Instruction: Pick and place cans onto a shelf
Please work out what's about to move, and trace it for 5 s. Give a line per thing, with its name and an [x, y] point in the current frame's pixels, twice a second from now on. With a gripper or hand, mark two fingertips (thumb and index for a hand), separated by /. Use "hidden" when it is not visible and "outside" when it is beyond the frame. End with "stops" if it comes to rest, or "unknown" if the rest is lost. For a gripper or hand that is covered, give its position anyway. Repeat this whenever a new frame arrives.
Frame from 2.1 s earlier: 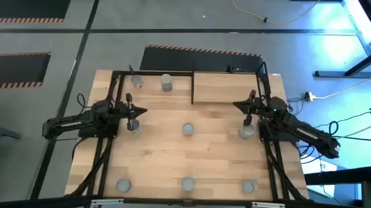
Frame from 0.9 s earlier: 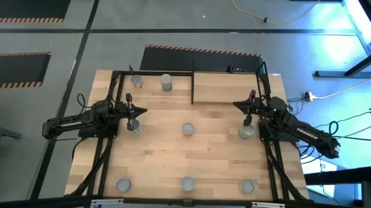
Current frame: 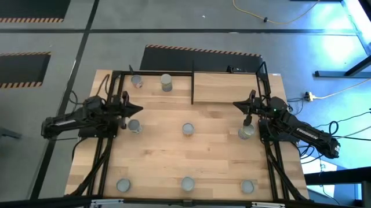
robot's left gripper: [143, 108]/[143, 108] [138, 99]/[138, 99] [146, 89]/[146, 89] [146, 83]/[146, 83] [146, 83]/[146, 83] [149, 70]/[149, 70] [146, 64]/[147, 65] [158, 75]/[159, 76] [164, 82]/[164, 85] stops
robot's right gripper: [233, 103]/[233, 103] [233, 103]/[233, 103] [233, 103]/[233, 103] [235, 102]/[235, 102] [243, 94]/[243, 94] [237, 85]/[237, 84] [234, 80]/[234, 80] stops

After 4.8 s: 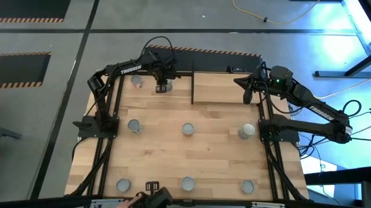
can with blue and yellow label: [166, 83] [166, 83] [166, 83] [166, 83] [166, 81] [171, 68] [180, 60] [201, 54] [209, 66] [207, 71] [206, 75]
hand on the left: [131, 206]/[141, 195] [131, 207]/[139, 197] [132, 207]/[139, 198] [132, 207]/[140, 198] [133, 207]/[140, 201] outside outside outside [173, 207]/[185, 205] [176, 207]/[186, 203] [178, 206]/[188, 201]
robot's left gripper: [165, 82]/[165, 84] [165, 82]/[165, 84] [165, 82]/[165, 84] [165, 83]/[165, 83] [166, 79]/[166, 79] [167, 63]/[167, 63] [176, 58]/[176, 58] [195, 58]/[195, 58] [203, 69]/[203, 69] [204, 75]/[204, 75] [202, 78]/[202, 78]

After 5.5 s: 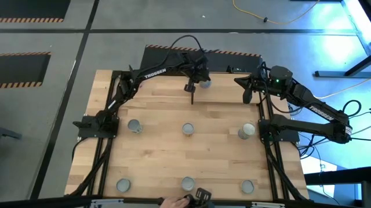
can with blue and yellow label: [204, 80] [205, 81] [206, 81] [206, 86] [207, 87] [207, 88] [206, 86] [205, 83] [205, 83] [205, 86] [206, 90]
robot's left gripper: [201, 80]/[201, 80] [201, 83]/[201, 83] [203, 82]/[203, 82] [204, 84]/[203, 84] [205, 85]/[205, 85] [205, 85]/[205, 85] stops

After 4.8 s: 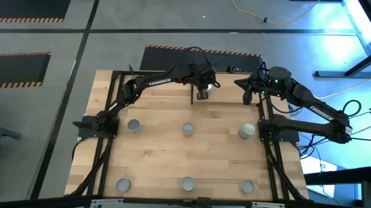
robot's left gripper: [207, 83]/[207, 84] [208, 81]/[208, 82] [208, 67]/[208, 68] [192, 52]/[192, 53] [176, 50]/[177, 51] [171, 52]/[172, 53] stops
robot's right gripper: [234, 82]/[234, 81] [233, 84]/[234, 83] [232, 84]/[232, 84] [219, 84]/[219, 84] [212, 96]/[212, 96] [208, 103]/[208, 103] [207, 99]/[207, 99] [206, 92]/[206, 92] [205, 87]/[205, 87] [218, 88]/[218, 88] [214, 88]/[214, 88]

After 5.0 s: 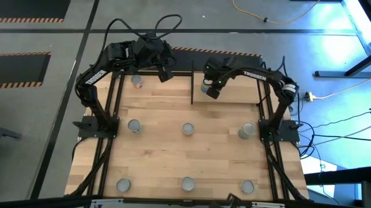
can with blue and yellow label: [208, 84] [204, 81] [200, 78] stops
robot's left gripper: [170, 54]/[171, 55] [169, 55]/[170, 56] [169, 55]/[170, 56] [169, 55]/[170, 56] [169, 55]/[170, 56] [170, 55]/[170, 56] [169, 55]/[170, 56] [169, 55]/[170, 56] [167, 59]/[168, 60] [162, 63]/[162, 64] [160, 65]/[160, 66]
robot's right gripper: [214, 88]/[214, 88] [209, 85]/[209, 85] [206, 79]/[206, 79] [204, 88]/[204, 88] [201, 81]/[201, 81] [201, 81]/[201, 81] [201, 79]/[201, 79] [209, 79]/[209, 79] [221, 83]/[221, 83] [237, 90]/[238, 90] [237, 101]/[237, 100]

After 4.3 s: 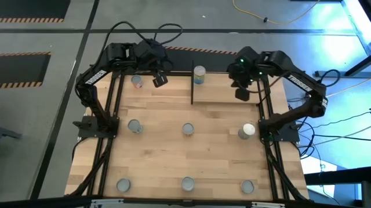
robot's right gripper: [232, 87]/[232, 87] [237, 97]/[237, 96] [240, 102]/[240, 102] [241, 110]/[242, 108] [252, 125]/[253, 122] [250, 125]/[250, 123] [250, 125]/[251, 122] [250, 125]/[251, 123] [250, 125]/[251, 124] [248, 123]/[248, 123] [250, 119]/[250, 119]

